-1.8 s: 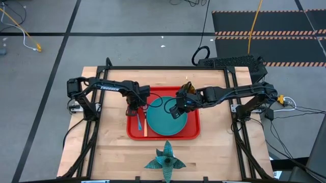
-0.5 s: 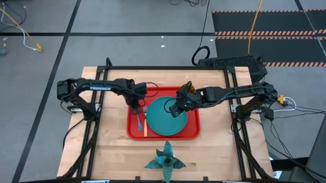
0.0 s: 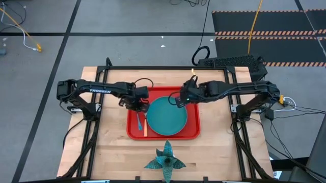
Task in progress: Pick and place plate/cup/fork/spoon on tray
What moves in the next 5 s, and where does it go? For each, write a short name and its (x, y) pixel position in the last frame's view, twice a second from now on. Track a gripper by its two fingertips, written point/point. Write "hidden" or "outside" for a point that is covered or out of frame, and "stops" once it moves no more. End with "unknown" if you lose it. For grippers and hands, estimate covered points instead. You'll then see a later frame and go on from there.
robot's right gripper: (182, 97)/(185, 96) (192, 82)/(195, 80) (200, 74)/(203, 72) (200, 74)/(203, 72) (199, 76)/(202, 75) stops

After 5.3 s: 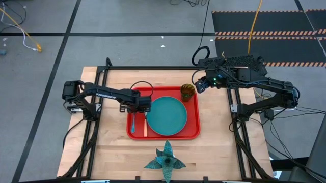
robot's left gripper: (136, 111)/(140, 111) (139, 103)/(144, 103) (145, 100)/(148, 101) (144, 101)/(147, 104) (143, 102)/(145, 106) (144, 105)/(146, 109) (143, 103)/(145, 107) (143, 100)/(144, 104) (143, 104)/(144, 108) (145, 105)/(146, 109) (144, 101)/(145, 105)

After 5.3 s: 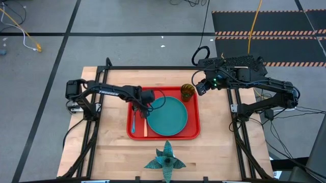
robot's left gripper: (145, 104)/(146, 108) (145, 105)/(146, 109) (144, 103)/(145, 107) (144, 102)/(144, 106) (143, 102)/(143, 106) (145, 102)/(146, 106) (144, 102)/(144, 106) (145, 101)/(145, 105) (144, 101)/(145, 105) (149, 108)/(151, 111) (158, 97)/(162, 99)

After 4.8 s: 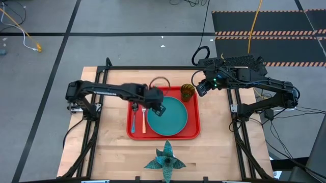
robot's left gripper: (155, 105)/(158, 108) (152, 109)/(156, 112) (140, 120)/(145, 120) (140, 121)/(145, 121) (141, 122)/(145, 122) (141, 124)/(146, 124) (141, 124)/(146, 125) (141, 123)/(146, 123) (143, 122)/(145, 122) stops

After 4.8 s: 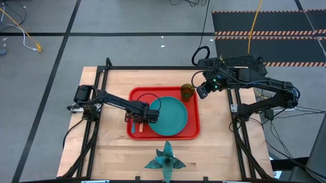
robot's left gripper: (141, 121)/(144, 121) (141, 121)/(143, 122) (141, 121)/(144, 121) (140, 121)/(145, 121) (140, 119)/(145, 119) (142, 108)/(147, 108) (130, 91)/(135, 91) (111, 93)/(117, 94) (104, 95)/(111, 96) (104, 103)/(110, 104) (105, 102)/(111, 103)
robot's right gripper: (199, 86)/(201, 84) (199, 86)/(201, 84) (199, 86)/(201, 84) (199, 87)/(201, 85) (199, 87)/(201, 85) (197, 87)/(200, 85) (202, 95)/(204, 94) (207, 104)/(210, 104) (201, 101)/(204, 101) (200, 107)/(203, 108) (201, 107)/(204, 108)

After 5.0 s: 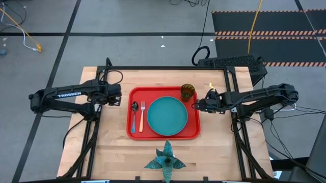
robot's left gripper: (105, 102)/(111, 103) (105, 102)/(111, 103) (112, 103)/(117, 104) (114, 80)/(117, 82) (107, 74)/(109, 79) (110, 85)/(110, 85) (123, 99)/(123, 99) (128, 104)/(128, 104) (128, 106)/(128, 106) (129, 98)/(129, 98) (131, 104)/(131, 105)
robot's right gripper: (201, 107)/(204, 108) (205, 109)/(208, 110) (205, 111)/(208, 111) (202, 104)/(205, 104) (203, 94)/(203, 91) (209, 96)/(208, 94) (204, 104)/(204, 102) (203, 107)/(203, 105) (202, 109)/(202, 107) (204, 103)/(204, 101) (202, 110)/(202, 107)

